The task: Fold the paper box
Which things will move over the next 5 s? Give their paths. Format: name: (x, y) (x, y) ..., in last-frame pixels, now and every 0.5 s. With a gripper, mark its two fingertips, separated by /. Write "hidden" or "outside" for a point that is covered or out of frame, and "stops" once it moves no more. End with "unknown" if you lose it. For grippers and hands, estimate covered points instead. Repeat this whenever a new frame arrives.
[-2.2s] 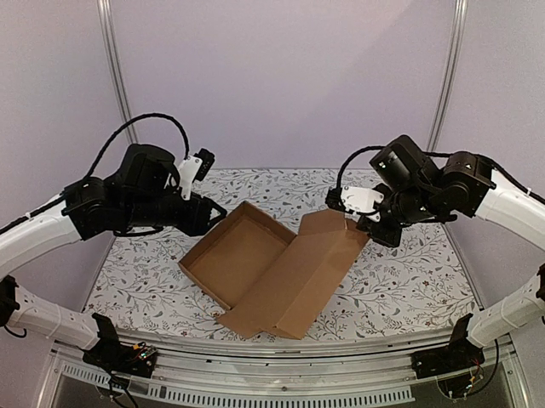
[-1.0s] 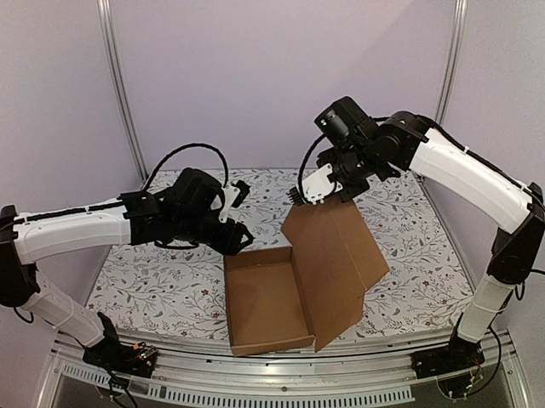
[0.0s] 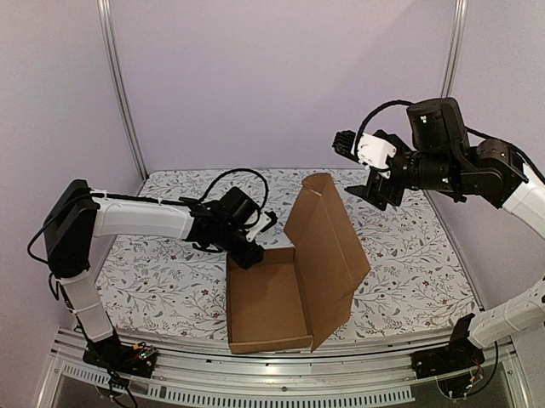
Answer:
brown cardboard box: (295, 273) (299, 267) (301, 252) (290, 236) (282, 226) stops
robot's left gripper: (247, 245)/(260, 259) (255, 252)/(258, 256) (252, 255)/(253, 255) (233, 262)/(234, 263) (233, 266)/(235, 266) (225, 261)/(242, 261) (201, 221)/(222, 224) (194, 205)/(213, 208) (206, 198)/(223, 201) (215, 192)/(230, 195) (224, 190)/(224, 190)
robot's right gripper: (347, 189)/(359, 151) (355, 210)/(369, 175) (358, 204)/(377, 171) (358, 212)/(387, 183) (356, 217)/(388, 193) (354, 211)/(386, 188) (349, 200)/(374, 184) (344, 192)/(362, 184) (339, 187)/(350, 183) (339, 187)/(341, 186) (339, 188)/(339, 187)

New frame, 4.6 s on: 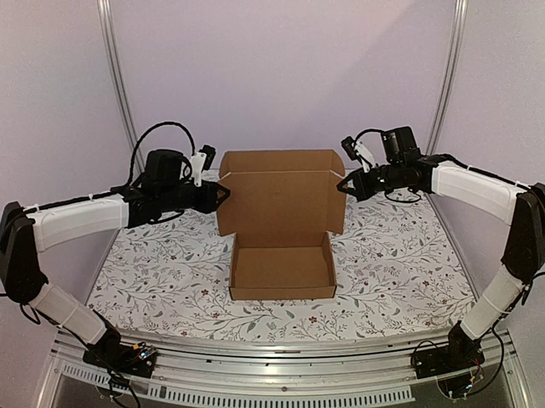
brown cardboard box: (283, 227) (283, 228) (275, 233) (280, 237) (279, 243) (283, 251) (285, 259) (285, 271) (286, 281) (290, 279) (293, 274)
robot's left gripper: (219, 190)/(228, 193) (224, 190)/(224, 190) (218, 193)/(219, 193) (223, 201)/(223, 201) (226, 210)/(226, 210) (229, 223)/(229, 223) (230, 238)/(231, 238) (232, 259)/(232, 259) (232, 274)/(232, 274) (235, 282)/(235, 282) (238, 282)/(238, 282)
robot's right gripper: (339, 187)/(340, 186) (340, 189)/(340, 189) (333, 198)/(333, 198) (332, 200)/(332, 200) (333, 213)/(333, 213) (335, 222)/(336, 222) (337, 233)/(338, 233) (339, 248)/(340, 248) (340, 267)/(343, 266) (340, 284)/(358, 281) (357, 283)/(385, 274)

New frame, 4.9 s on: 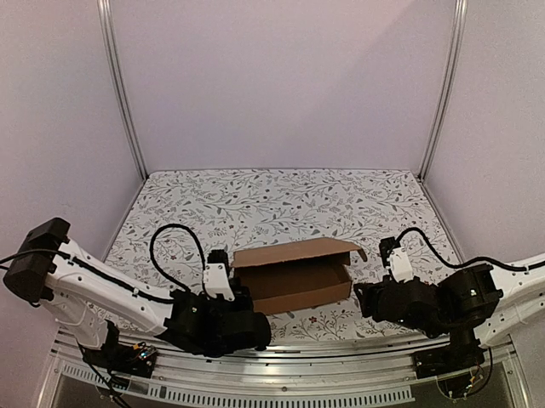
brown cardboard box: (293, 275) (295, 269) (302, 264) (306, 257) (309, 255) (307, 263) (307, 263) (307, 263) (308, 268) stops
robot's left gripper: (238, 282)/(238, 282) (243, 279)/(243, 279) (253, 281)/(253, 281) (262, 269)/(262, 269) (259, 275)/(275, 275) (245, 284)/(269, 284) (241, 284)/(268, 287) (237, 282)/(265, 288) (224, 279)/(248, 284) (244, 267)/(267, 271) (246, 265)/(269, 267)
robot's right gripper: (354, 287)/(382, 279) (343, 233)/(376, 221) (305, 217)/(334, 205) (296, 220)/(321, 211) (298, 232)/(321, 225) (300, 239)/(321, 233) (300, 240)/(320, 235) (300, 239)/(319, 235) (304, 248)/(321, 244) (309, 249)/(323, 246) (327, 239)/(347, 232)

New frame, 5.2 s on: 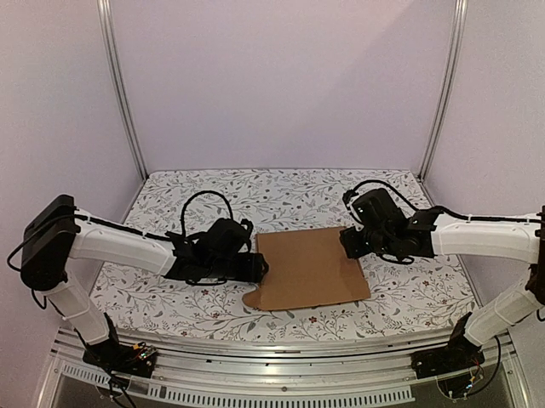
robot's left gripper: (246, 266)/(266, 267) (251, 262)/(263, 261) (236, 258)/(248, 258) (227, 255)/(241, 255) (224, 246)/(250, 244) (225, 250)/(249, 244) (232, 255)/(254, 248) (238, 266)/(259, 255) (245, 267)/(262, 253) (254, 269)/(265, 254) (258, 263)/(264, 251)
robot's right gripper: (342, 239)/(361, 231) (347, 254)/(364, 250) (339, 255)/(353, 253) (339, 239)/(367, 239) (339, 250)/(359, 252) (342, 248)/(348, 250) (347, 247)/(347, 247) (349, 249)/(350, 249) stops

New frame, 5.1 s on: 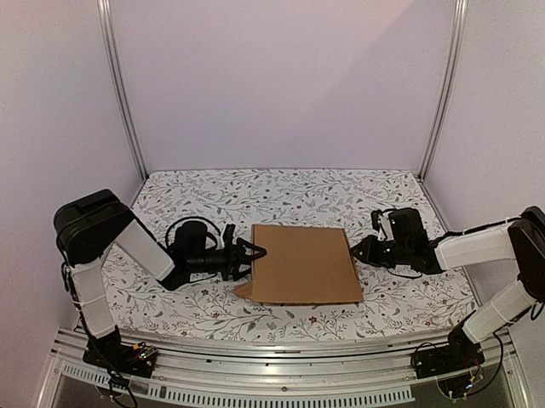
brown cardboard box: (303, 265) (299, 253) (286, 247) (269, 258) (261, 273) (257, 278) (255, 277) (261, 273) (272, 262) (269, 259) (264, 258)
robot's left gripper: (258, 264)/(264, 251) (253, 249)/(257, 237) (240, 235)/(242, 222) (225, 232)/(223, 221) (221, 241)/(219, 231) (221, 244)/(218, 233) (218, 241)/(214, 231) (218, 241)/(214, 228) (194, 231)/(203, 221) (164, 225)/(185, 218) (172, 228)/(189, 221)
robot's right gripper: (352, 251)/(356, 252) (354, 241)/(368, 243) (358, 219)/(373, 207) (368, 275)/(372, 217) (345, 299)/(337, 263) (317, 296)/(308, 272) (313, 289)/(310, 273) (319, 287)/(319, 269) (326, 287)/(332, 259) (317, 289)/(323, 260) (309, 289)/(314, 264)

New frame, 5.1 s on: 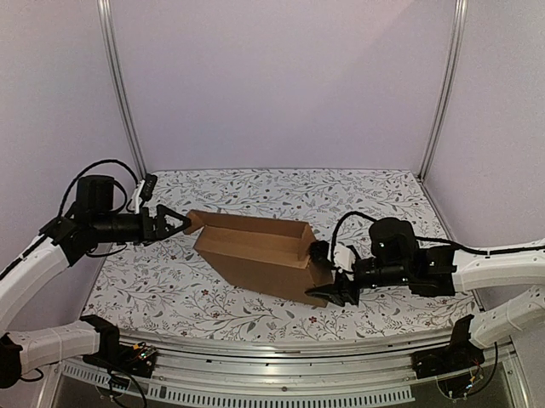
robot's left gripper: (175, 229)/(190, 222) (192, 228)/(200, 225) (195, 230)/(201, 230) (196, 232)/(197, 233) (197, 233)/(197, 233) (199, 233)/(199, 233) (204, 233)/(204, 233) (209, 231)/(209, 231) stops
robot's right gripper: (307, 291)/(312, 266) (303, 294)/(307, 270) (303, 297)/(308, 273) (303, 298)/(308, 274) (303, 298)/(308, 274) (304, 298)/(310, 273) (307, 300)/(320, 264) (319, 289)/(336, 255) (324, 256)/(349, 234) (325, 219)/(350, 211) (321, 228)/(340, 222)

